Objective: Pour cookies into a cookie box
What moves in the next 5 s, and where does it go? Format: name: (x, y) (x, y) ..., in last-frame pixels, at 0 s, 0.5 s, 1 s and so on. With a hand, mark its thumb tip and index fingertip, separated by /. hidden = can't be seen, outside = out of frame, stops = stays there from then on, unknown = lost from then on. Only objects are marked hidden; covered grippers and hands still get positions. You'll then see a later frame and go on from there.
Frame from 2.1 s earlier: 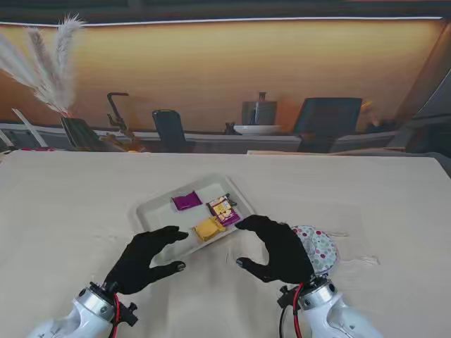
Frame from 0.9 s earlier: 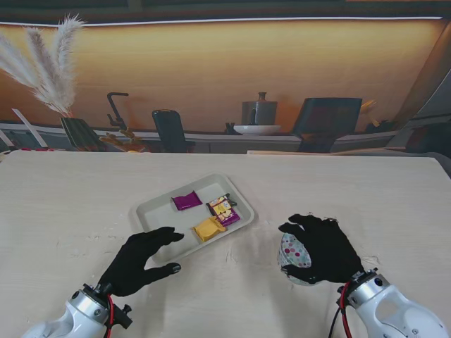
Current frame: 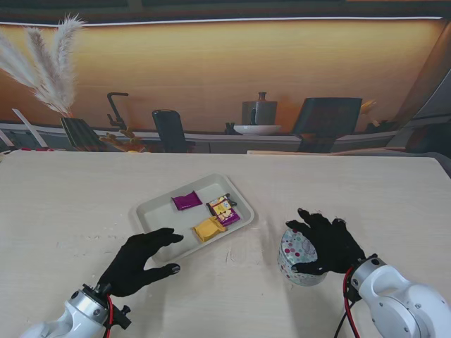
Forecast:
round polka-dot lid: (309, 250) (309, 250) (309, 250) (309, 250) (309, 250) (309, 250) (310, 249) (311, 246) (316, 245) (331, 243) (356, 246)
right black-gloved robot hand: (292, 268)/(286, 223) (291, 268)/(285, 225) (291, 271)/(285, 228) (292, 273)/(285, 228) (292, 273)/(286, 228) (293, 271)/(289, 229) (294, 269)/(291, 229) (296, 266)/(294, 228) (300, 264)/(299, 225) (313, 261)/(315, 223) (336, 263)/(342, 226)

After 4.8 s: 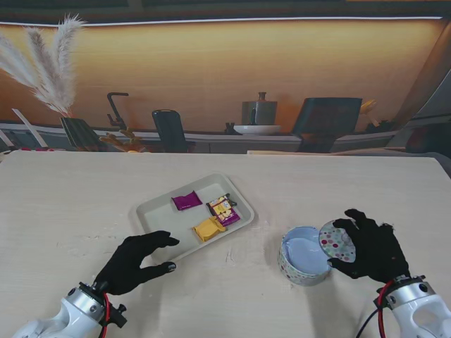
round polka-dot lid: (348, 244) (372, 251) (376, 260) (370, 260) (367, 258) stops
left black-gloved robot hand: (175, 266)/(179, 242) (175, 267)/(179, 242) (176, 267)/(180, 243) (176, 267)/(180, 243) (175, 266)/(179, 242) (175, 266)/(178, 242) (175, 266)/(178, 242) (174, 265)/(177, 242) (169, 262)/(172, 238) (166, 258)/(167, 232) (160, 245)/(161, 218)
right black-gloved robot hand: (328, 262)/(333, 224) (351, 266)/(360, 230) (353, 271)/(365, 240) (347, 270)/(360, 246) (344, 271)/(357, 248) (346, 263)/(356, 248) (344, 258)/(352, 246) (328, 248)/(335, 232) (292, 250)/(297, 227) (269, 259)/(273, 232) (261, 260)/(264, 230)

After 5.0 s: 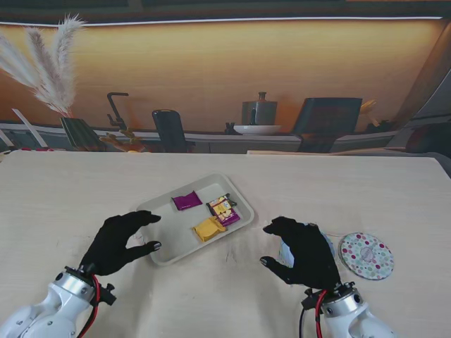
grey rectangular tray: (193, 218) (193, 218) (193, 218) (193, 218) (193, 218) (193, 218) (194, 219) (196, 220) (203, 220) stops
yellow cookie packet: (209, 228) (209, 228) (209, 228) (209, 228) (209, 228) (209, 229) (210, 230) (212, 231) (220, 229) stops
purple and yellow printed cookie packet: (226, 214) (226, 214) (226, 214) (226, 214) (226, 214) (226, 214) (227, 214) (229, 215) (237, 215) stops
black and yellow printed cookie packet: (221, 205) (221, 205) (221, 205) (221, 205) (221, 205) (221, 205) (222, 205) (224, 204) (230, 205) stops
left black-gloved robot hand: (160, 245)/(161, 218) (155, 207)/(149, 184) (156, 201)/(149, 180) (154, 207)/(145, 191) (154, 212)/(144, 198) (151, 213)/(146, 198) (148, 209)/(145, 198) (149, 207)/(146, 197) (156, 208)/(152, 198) (157, 211)/(154, 197) (156, 213)/(155, 198)

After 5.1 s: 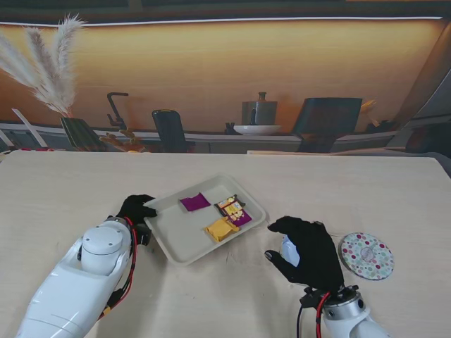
grey rectangular tray: (204, 219) (201, 224) (199, 222) (198, 219) (197, 218) (196, 216) (204, 207) (217, 204) (234, 202) (244, 203) (251, 203)
plain purple cookie packet: (195, 202) (191, 205) (191, 200) (205, 213) (205, 215) (204, 213) (212, 205) (225, 203) (243, 201) (252, 202) (259, 202)
yellow cookie packet: (221, 229) (219, 234) (217, 235) (216, 234) (214, 234) (212, 232) (220, 225) (233, 225) (248, 224) (256, 225) (262, 225)
purple and yellow printed cookie packet: (237, 215) (234, 217) (236, 219) (236, 219) (235, 220) (236, 220) (244, 212) (259, 213) (276, 214) (284, 216) (290, 218)
black and yellow printed cookie packet: (230, 206) (227, 207) (227, 206) (229, 205) (228, 205) (229, 206) (237, 198) (254, 197) (271, 198) (280, 200) (285, 202)
left black-gloved robot hand: (156, 213)/(155, 199) (153, 218)/(153, 202) (153, 211)/(152, 195) (154, 202)/(151, 186) (153, 198)/(149, 183) (152, 193)/(147, 178) (158, 185)/(152, 170) (171, 178)/(166, 163) (189, 172)/(185, 156) (201, 169)/(199, 153) (211, 166)/(211, 151)
right black-gloved robot hand: (266, 254)/(268, 227) (266, 254)/(268, 228) (266, 252)/(268, 228) (266, 252)/(268, 228) (266, 251)/(269, 228) (267, 251)/(271, 227) (275, 251)/(279, 226) (285, 254)/(290, 229) (295, 256)/(300, 230) stops

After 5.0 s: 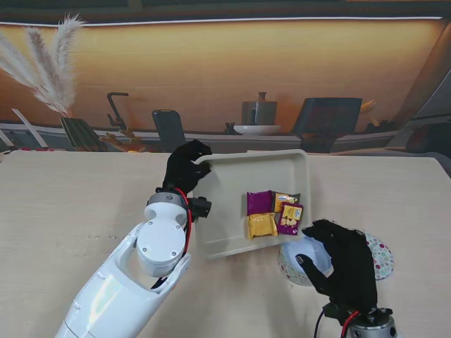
grey rectangular tray: (251, 203) (254, 201) (257, 198) (259, 199) (261, 200) (264, 199) (266, 198) (268, 198) (269, 199) stops
plain purple cookie packet: (259, 202) (268, 220) (269, 219) (274, 219) (279, 220) (281, 219) (283, 218) (284, 218) (286, 222) (288, 226) (290, 229)
yellow cookie packet: (262, 225) (275, 235) (277, 233) (281, 233) (286, 234) (293, 243) (299, 253) (304, 260) stops
purple and yellow printed cookie packet: (290, 218) (300, 261) stops
black and yellow printed cookie packet: (285, 202) (297, 224) (299, 222) (302, 222) (305, 223) (306, 222) (308, 221) (309, 221) (309, 222) stops
left black-gloved robot hand: (211, 166)/(211, 151) (214, 163)/(216, 149) (217, 160)/(219, 146) (220, 160)/(222, 146) (223, 161)/(225, 147) (224, 161)/(227, 147) (226, 160)/(229, 147) (228, 160)/(231, 147) (229, 160)/(233, 147) (231, 161)/(235, 148) (232, 161)/(237, 149)

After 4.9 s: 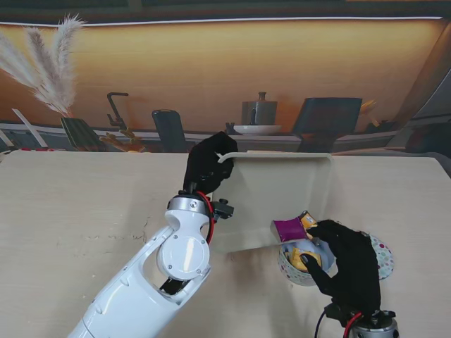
grey rectangular tray: (271, 201) (272, 200) (273, 200) (275, 202) (277, 203) (275, 199) (252, 185) (218, 183) (193, 194) (193, 206) (193, 209)
plain purple cookie packet: (290, 230) (289, 229) (289, 228) (290, 231) (296, 247) (303, 263) stops
black and yellow printed cookie packet: (309, 225) (309, 224) (309, 224) (310, 227) (313, 240) (314, 251) (310, 251) stops
left black-gloved robot hand: (232, 161)/(237, 149) (233, 162)/(239, 149) (235, 162)/(241, 150) (238, 165)/(244, 152) (239, 166)/(246, 154) (237, 163)/(243, 150) (211, 151)/(216, 138) (176, 149)/(180, 136) (152, 162)/(155, 148) (150, 183)/(149, 166) (149, 194)/(146, 178)
right black-gloved robot hand: (302, 256)/(307, 231) (301, 256)/(307, 231) (301, 256)/(307, 230) (301, 256)/(307, 230) (302, 256)/(308, 230) (302, 256)/(308, 230) (301, 255)/(307, 230) (297, 252)/(301, 227) (291, 248)/(295, 224) (287, 248)/(291, 224) (284, 247)/(288, 224)

